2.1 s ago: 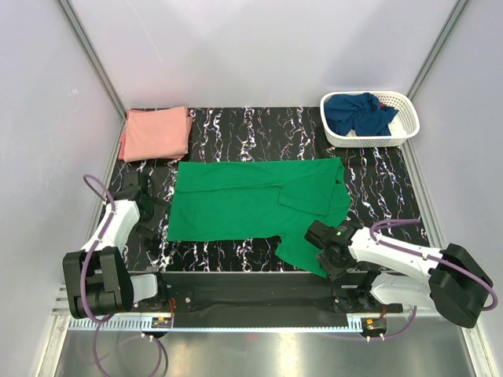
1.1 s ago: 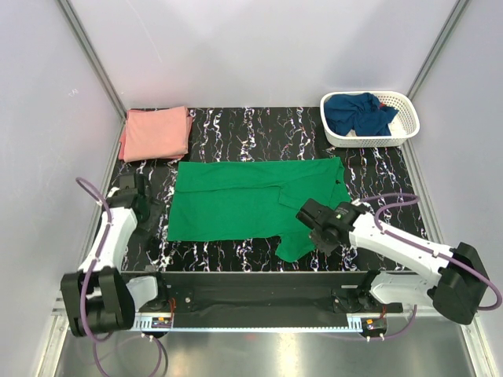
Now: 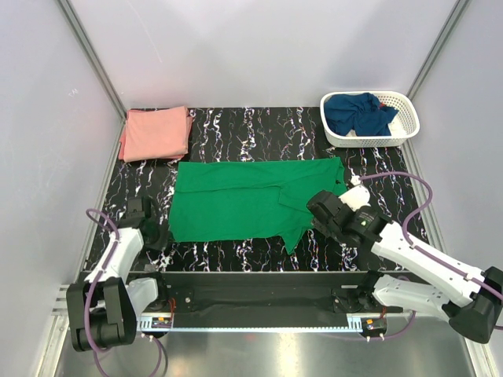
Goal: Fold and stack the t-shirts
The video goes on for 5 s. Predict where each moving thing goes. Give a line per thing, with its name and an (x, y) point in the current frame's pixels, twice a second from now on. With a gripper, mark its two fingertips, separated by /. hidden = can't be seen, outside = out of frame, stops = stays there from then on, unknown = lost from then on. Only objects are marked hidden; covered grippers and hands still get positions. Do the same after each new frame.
green t-shirt: (258, 200) (258, 196) (258, 191) stops
robot's left gripper: (171, 241)/(171, 240) (166, 228)/(166, 228) (167, 213)/(167, 213) (169, 203)/(169, 203) (171, 199)/(171, 199) (171, 198)/(171, 198) (171, 197)/(171, 197) (171, 195)/(171, 195) (172, 197)/(172, 197) (161, 193)/(170, 180) (172, 198)/(181, 188)
robot's right gripper: (316, 219)/(316, 219) (327, 209)/(327, 209) (336, 194)/(336, 194) (332, 185)/(332, 185) (335, 182)/(335, 182) (332, 185)/(332, 185) (333, 188)/(333, 188) (337, 179)/(337, 179) (335, 179)/(335, 179) (334, 180)/(334, 180) (331, 181)/(331, 181)

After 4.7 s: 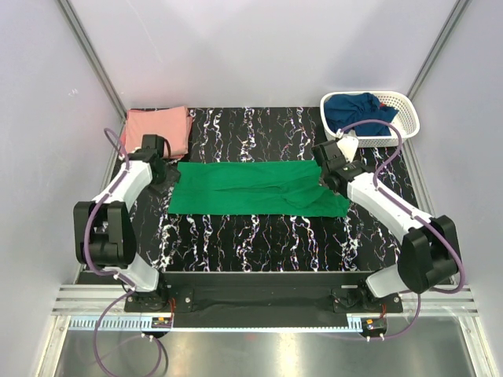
robot's left gripper: (167, 194)/(176, 182) (171, 203)/(180, 193) (168, 206)/(177, 196) (166, 207)/(175, 197) (165, 208)/(174, 198) (164, 205)/(174, 193) (172, 179)/(185, 170) (175, 180)/(188, 172) stops
robot's right gripper: (332, 180)/(332, 180) (336, 181)/(336, 181) (334, 174)/(334, 174) (333, 173)/(333, 173) (330, 171)/(330, 171) (319, 164)/(330, 166) (303, 198)/(309, 204) (299, 195)/(304, 202) (298, 190)/(302, 196) (291, 175)/(294, 178) (294, 173)/(297, 176)

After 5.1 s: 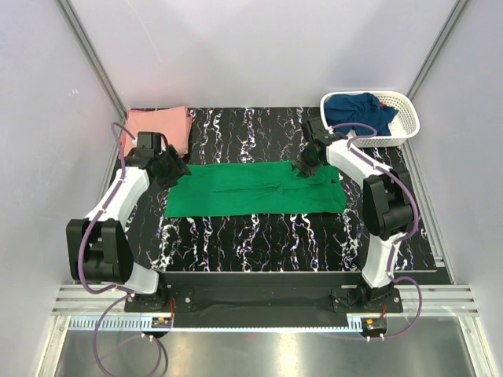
robot's left gripper: (177, 182)/(190, 173) (178, 182)/(191, 173) (180, 183)/(192, 174) (180, 184)/(192, 174) (181, 184)/(192, 175) (181, 184)/(192, 175) (181, 184)/(192, 175) (181, 185)/(193, 176) (181, 185)/(193, 176) (189, 185)/(201, 175) (182, 208)/(192, 195)
robot's right gripper: (294, 171)/(298, 175) (293, 171)/(297, 175) (292, 176)/(296, 180) (289, 173)/(293, 178) (289, 174)/(294, 179) (288, 175)/(292, 179) (287, 175)/(287, 175) (279, 171)/(279, 171) (276, 171)/(276, 171) (288, 164)/(289, 164) (323, 197)/(323, 197)

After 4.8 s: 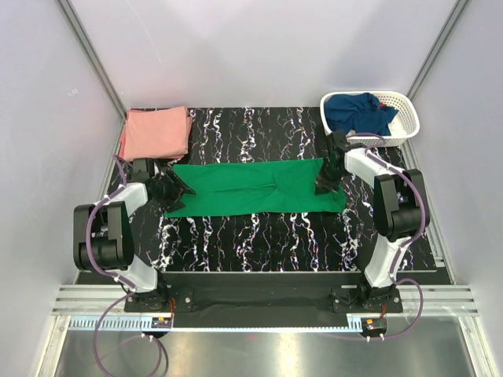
green t-shirt: (255, 188) (255, 188) (254, 188) (254, 189) (255, 189) (256, 190) (263, 190) (271, 191) (263, 195) (251, 200) (238, 205)
robot's left gripper: (185, 204)/(194, 192) (179, 209)/(189, 196) (176, 208)/(186, 195) (168, 211)/(179, 198) (163, 201)/(174, 188) (160, 216)/(172, 203) (153, 202)/(166, 188) (174, 193)/(186, 184) (183, 192)/(188, 190) (177, 200)/(177, 200) (149, 228)/(149, 228)
robot's right gripper: (316, 193)/(316, 193) (339, 196)/(339, 196) (341, 207)/(341, 207) (345, 207)/(345, 207) (336, 195)/(336, 195) (337, 208)/(337, 208) (352, 205)/(352, 205) (338, 181)/(339, 182) (335, 179)/(336, 179) (328, 190)/(329, 190) (309, 186)/(309, 186)

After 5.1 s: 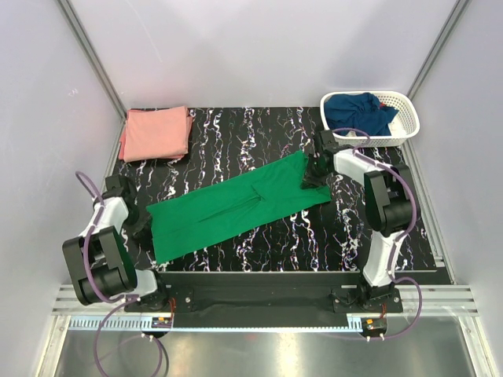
green t-shirt: (236, 207) (236, 199) (237, 193) (237, 192) (238, 190) (240, 183) (240, 181) (242, 186) stops
robot's left gripper: (142, 233)/(147, 227) (147, 212)/(156, 202) (174, 205)/(185, 195) (180, 205)/(192, 195) (178, 205)/(191, 197) (185, 212)/(199, 203) (188, 220)/(201, 211) (189, 227)/(202, 217) (188, 231)/(202, 220) (187, 221)/(202, 211) (188, 221)/(203, 211)
robot's right gripper: (303, 187)/(303, 187) (297, 167)/(297, 167) (292, 147)/(292, 147) (293, 159)/(293, 159) (294, 164)/(294, 164) (292, 148)/(292, 148) (294, 144)/(294, 144) (293, 156)/(293, 156) (298, 148)/(298, 148) (302, 133)/(302, 133) (307, 138)/(307, 138)

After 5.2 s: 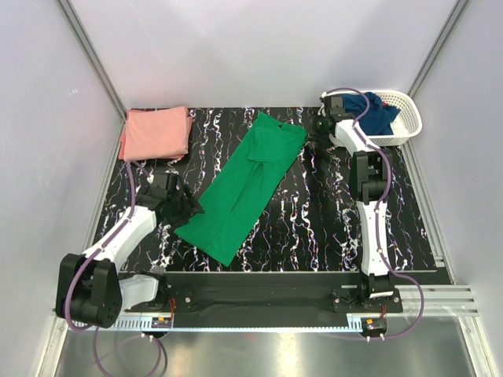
green t-shirt: (243, 188) (243, 188) (243, 188) (243, 188) (243, 188) (243, 188) (246, 187) (248, 187) (250, 188) (252, 190) (254, 192)
robot's left gripper: (188, 221)/(203, 211) (189, 219)/(204, 210) (190, 217)/(205, 207) (190, 217)/(205, 207) (188, 215)/(204, 205) (192, 224)/(207, 214) (199, 233)/(213, 223) (195, 220)/(212, 210) (186, 228)/(200, 219) (200, 233)/(200, 233) (211, 245)/(211, 245)
robot's right gripper: (306, 140)/(306, 140) (306, 139)/(306, 139) (300, 133)/(300, 133) (301, 146)/(301, 146) (301, 144)/(301, 144) (290, 148)/(290, 148) (294, 148)/(294, 148) (297, 135)/(297, 135) (279, 153)/(279, 153) (287, 181)/(287, 181) (300, 195)/(300, 195)

